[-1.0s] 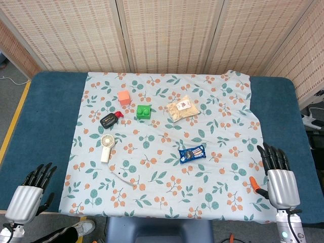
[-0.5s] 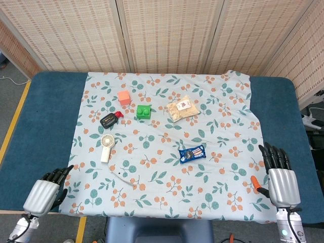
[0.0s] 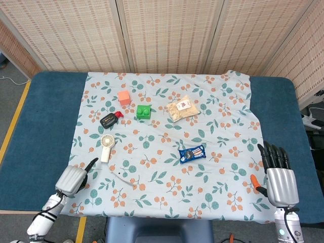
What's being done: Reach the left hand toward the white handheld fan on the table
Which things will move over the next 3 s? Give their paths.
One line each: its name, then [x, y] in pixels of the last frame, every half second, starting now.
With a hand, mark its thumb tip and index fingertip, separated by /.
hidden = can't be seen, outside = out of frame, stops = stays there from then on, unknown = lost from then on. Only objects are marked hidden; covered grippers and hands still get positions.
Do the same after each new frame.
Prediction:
left robot hand: [86, 177]/[98, 158] [88, 167]/[98, 149] [94, 165]/[104, 148] [95, 165]/[105, 148] stops

